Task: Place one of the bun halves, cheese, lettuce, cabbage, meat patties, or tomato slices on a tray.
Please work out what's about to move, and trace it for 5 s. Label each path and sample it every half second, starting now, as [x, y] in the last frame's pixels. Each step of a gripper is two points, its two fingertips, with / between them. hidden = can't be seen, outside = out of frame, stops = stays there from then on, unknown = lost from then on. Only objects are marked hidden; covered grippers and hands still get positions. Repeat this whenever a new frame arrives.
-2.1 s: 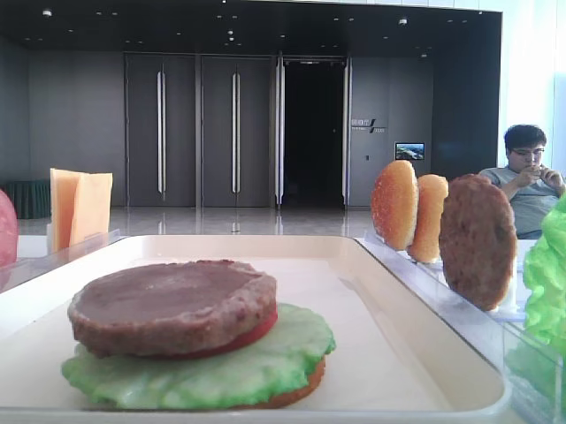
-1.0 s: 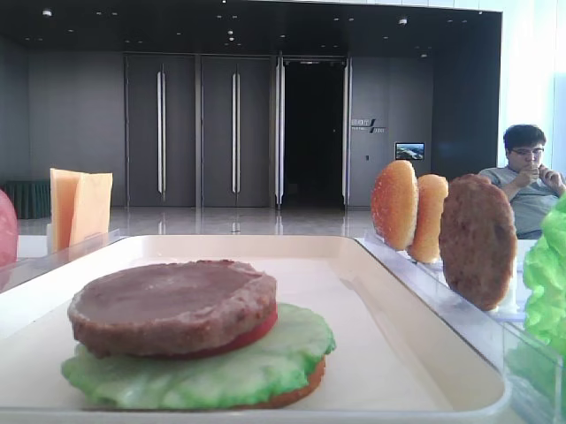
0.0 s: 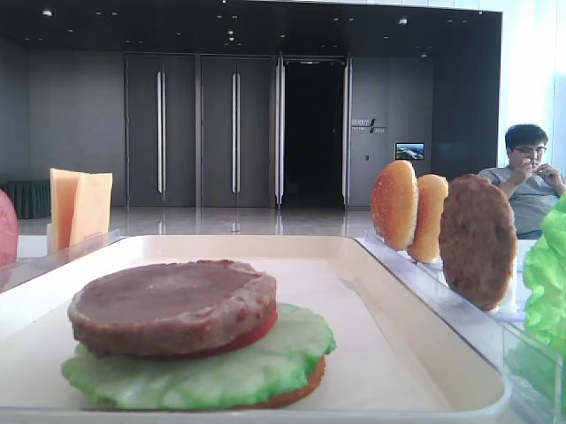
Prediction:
robot's left gripper: outside outside outside outside outside outside/[7, 71] [29, 69]/[84, 67] [39, 76]/[93, 70] [62, 85]/[116, 80] [141, 89]/[196, 79] [149, 97]/[207, 92]

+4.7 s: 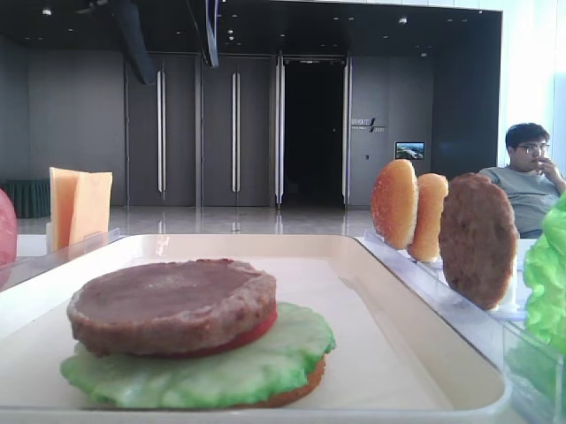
robot's left gripper: [168, 92]/[224, 80] [139, 96]/[197, 93] [74, 101]/[132, 97] [62, 119]/[122, 116] [67, 148]/[126, 145] [102, 176]/[156, 168] [91, 185]/[147, 179] [89, 194]/[145, 189] [85, 195]/[131, 193] [81, 195]/[108, 195] [92, 195]/[95, 195]

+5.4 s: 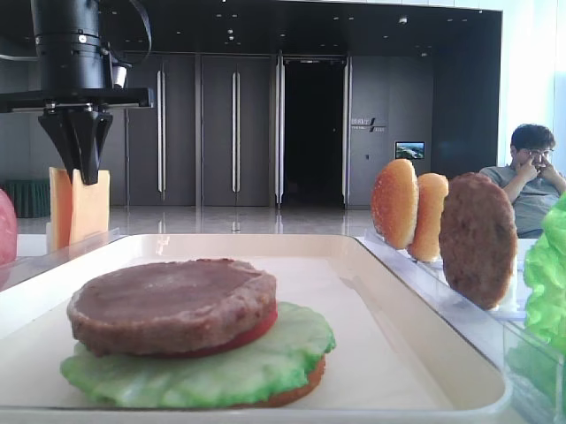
yellow cheese slice: [89, 208] [107, 156] [118, 113] hidden hidden hidden [4, 19] hidden hidden [140, 89] [160, 138]
robot's left gripper: [98, 193]/[101, 193] [109, 115]/[111, 115] [120, 90]/[122, 90] outside outside outside outside outside outside [120, 79]/[124, 74] [164, 142]/[167, 138]

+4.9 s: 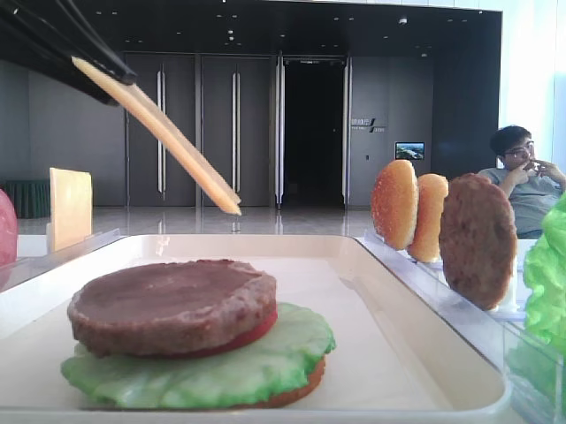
yellow cheese slice: [159, 133] [164, 152] [168, 171] [178, 177] [191, 174] [204, 171] [207, 175] [195, 189] [189, 203] [183, 216] [172, 236]
robot's left gripper: [156, 136]/[159, 133] [179, 140]/[182, 136] [170, 179]/[174, 175] [165, 192]/[168, 188] [198, 175]/[201, 171] [202, 175]/[205, 171] [205, 180]/[208, 176] [194, 194]/[197, 189] [181, 214]/[185, 210] [169, 230]/[173, 226] [165, 235]/[169, 230]

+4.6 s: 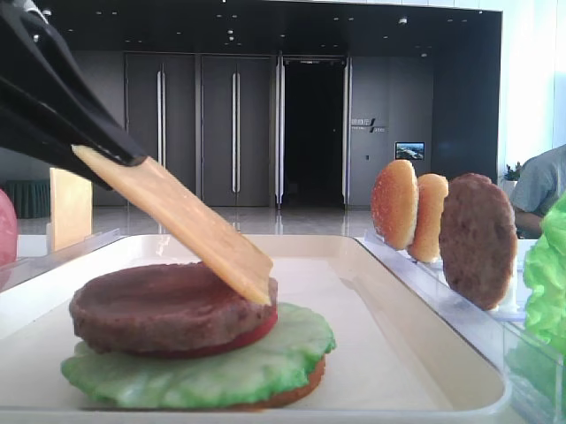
yellow cheese slice: [181, 220] [168, 242] [155, 265] [151, 276] [151, 284] stops
robot's left gripper: [169, 230]/[173, 226] [158, 243]/[171, 227] [118, 287]/[175, 225] [48, 347]/[139, 267] [77, 263]/[157, 188] [74, 132]/[128, 85] [77, 144]/[128, 108] outside outside outside outside

